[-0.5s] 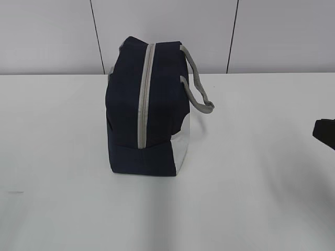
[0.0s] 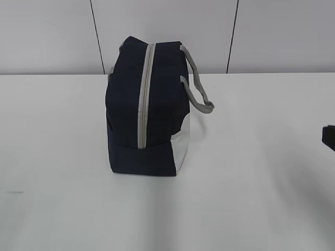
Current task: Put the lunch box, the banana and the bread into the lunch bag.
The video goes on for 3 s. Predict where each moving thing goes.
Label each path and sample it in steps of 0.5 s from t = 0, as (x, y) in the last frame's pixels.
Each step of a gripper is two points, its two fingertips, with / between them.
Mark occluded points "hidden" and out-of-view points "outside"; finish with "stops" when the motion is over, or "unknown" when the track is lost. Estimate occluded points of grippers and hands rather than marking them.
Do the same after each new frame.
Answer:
robot's right gripper: (318, 136)/outside outside outside stops

